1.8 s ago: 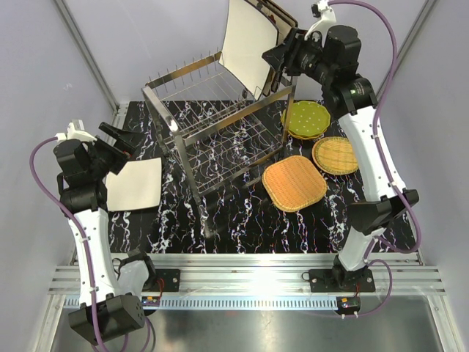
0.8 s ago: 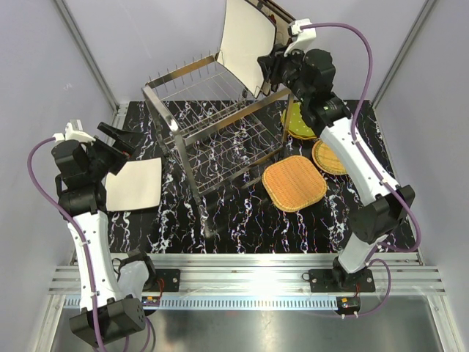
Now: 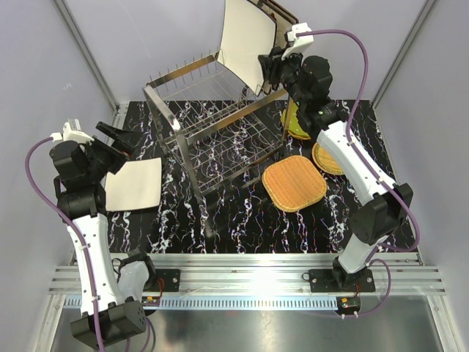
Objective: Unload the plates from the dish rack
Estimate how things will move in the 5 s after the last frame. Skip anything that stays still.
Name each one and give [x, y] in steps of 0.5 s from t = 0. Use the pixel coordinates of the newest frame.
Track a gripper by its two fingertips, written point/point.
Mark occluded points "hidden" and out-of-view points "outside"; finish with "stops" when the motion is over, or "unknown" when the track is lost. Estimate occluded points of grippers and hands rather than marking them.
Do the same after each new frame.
white square plate: [247, 41] [244, 40] [246, 42] [248, 43] [249, 43] [251, 43] [252, 43] [250, 41] [249, 35] [252, 28] [253, 25]
robot's left gripper: [128, 150]/[141, 133] [126, 146]/[139, 130] [125, 145]/[139, 129] [125, 144]/[138, 129] [124, 144]/[138, 128] [124, 142]/[138, 127] [124, 142]/[138, 127] [124, 142]/[138, 127] [123, 141]/[137, 126] [123, 138]/[137, 124] [122, 132]/[134, 118]
robot's right gripper: [260, 57]/[268, 54] [266, 50]/[266, 50] [267, 47]/[267, 47] [268, 58]/[272, 56] [269, 43]/[278, 40] [265, 45]/[275, 42] [273, 43]/[273, 43] [272, 33]/[272, 33] [269, 24]/[270, 24] [274, 12]/[275, 11] outside

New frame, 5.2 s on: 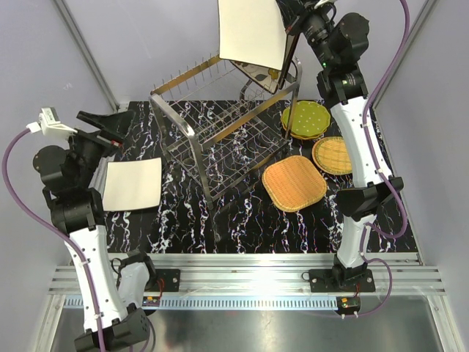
white square plate: [252, 23] [247, 25] [240, 26] [233, 32] [228, 35] [223, 34] [195, 45] [146, 52] [96, 59] [73, 74] [79, 90]
robot's left gripper: [121, 125]/[132, 111] [147, 94]/[154, 79] [178, 85]/[182, 66] [208, 81]/[213, 60] [214, 70]/[217, 54] [212, 57]/[212, 56] [188, 69]/[189, 68] [145, 78]/[145, 78] [97, 86]/[97, 85] [75, 99]/[75, 98] [80, 112]/[80, 111]
robot's right gripper: outside outside outside [266, 8]/[267, 8] [259, 18]/[260, 18] [259, 13]/[259, 14] [249, 7]/[254, 20] [256, 8]/[260, 16] [251, 44]/[260, 39] [263, 61]/[274, 46] [277, 72]/[290, 55]

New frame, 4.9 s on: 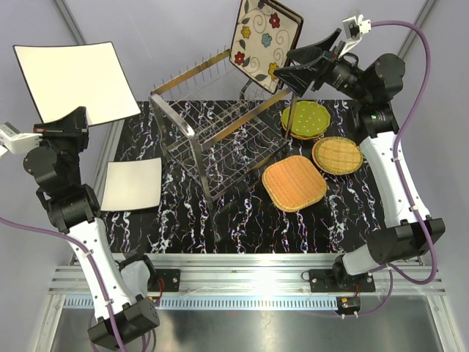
white square plate: [76, 84] [90, 112] [113, 141] [120, 155] [128, 167] [130, 171] [132, 172] [132, 172] [131, 173] [133, 177] [134, 179]
robot's left gripper: [79, 109]/[79, 107] [90, 132]/[90, 130] [107, 156]/[107, 155] [116, 169]/[116, 168] [122, 179]/[123, 178] [124, 182]/[125, 181] [126, 184]/[127, 182] [127, 184]/[127, 182] [126, 185]/[126, 184] [128, 193]/[129, 189] [130, 201]/[132, 192]
robot's right gripper: [276, 70]/[288, 53] [283, 76]/[296, 60] [290, 82]/[304, 68] [291, 84]/[305, 72] [290, 88]/[302, 78] [290, 89]/[301, 79] stops

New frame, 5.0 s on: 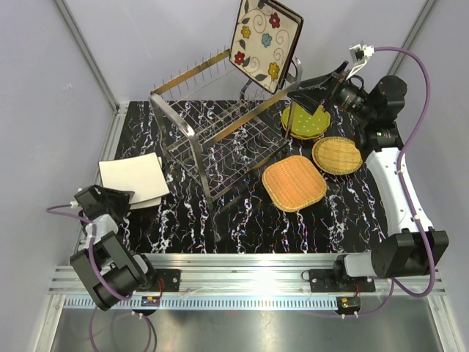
robot's left gripper: [131, 201]/[132, 193] [130, 206]/[133, 192] [126, 217]/[131, 200] [119, 209]/[126, 191] [120, 194]/[129, 174] [127, 175]/[137, 156] [129, 164]/[139, 146] stops
robot's right gripper: [289, 92]/[301, 83] [289, 93]/[301, 83] [289, 93]/[301, 83] [289, 94]/[301, 84] [291, 67]/[303, 60] [287, 52]/[302, 55] [278, 56]/[292, 59] [272, 57]/[288, 59] [266, 56]/[283, 55] [263, 59]/[278, 55] [272, 55]/[274, 55]

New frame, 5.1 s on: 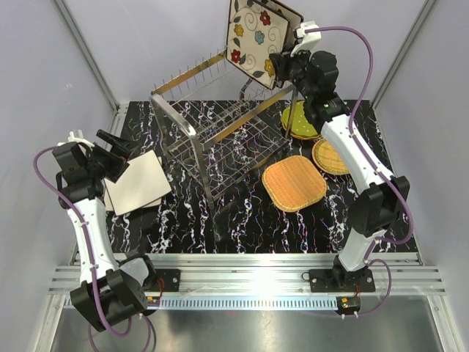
floral square plate: [257, 40] [260, 38] [266, 33] [269, 24] [263, 21] [250, 31] [231, 48] [218, 55] [208, 62] [206, 64] [202, 66]
robot's left gripper: [128, 162]/[138, 143] [126, 150]/[137, 132] [125, 141]/[136, 122] [123, 127]/[132, 109] [128, 108]/[137, 94] [163, 94]/[172, 83] [174, 89]/[184, 78] [178, 88]/[189, 77] [183, 84]/[189, 78] [186, 79]/[186, 78] [177, 83]/[177, 83]
robot's right gripper: [272, 55]/[274, 54] [275, 48]/[277, 47] [287, 27]/[290, 27] [295, 15]/[297, 15] [292, 12]/[293, 13] [280, 26]/[281, 27] [258, 43]/[259, 44] [255, 40]/[255, 41] [236, 56]/[237, 57] [238, 54]/[238, 55] [233, 50]/[239, 54]

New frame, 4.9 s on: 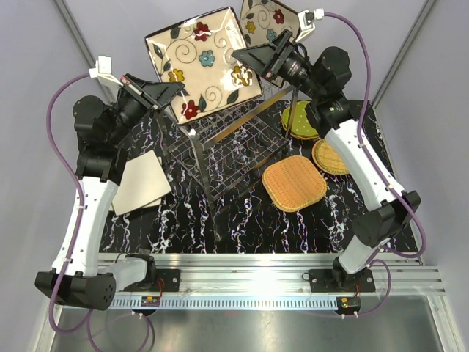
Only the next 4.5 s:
floral square plate: [204, 65] [189, 67] [160, 67] [121, 72] [97, 90] [101, 115] [105, 139] [110, 159] [115, 168] [121, 177]
robot's left gripper: [180, 82]/[180, 82] [167, 84]/[167, 84] [143, 88]/[143, 88] [114, 97]/[114, 97] [86, 115]/[86, 115] [91, 143]/[91, 143] [105, 164]/[105, 164] [113, 176]/[113, 176] [121, 188]/[121, 188] [123, 192]/[123, 192]
robot's right gripper: [234, 52]/[238, 55] [235, 49]/[241, 50] [238, 52]/[245, 49] [236, 59]/[245, 55] [238, 60]/[248, 55] [238, 66]/[249, 57] [244, 85]/[254, 66] [264, 82]/[277, 65] [265, 86]/[278, 71] [265, 88]/[278, 72]

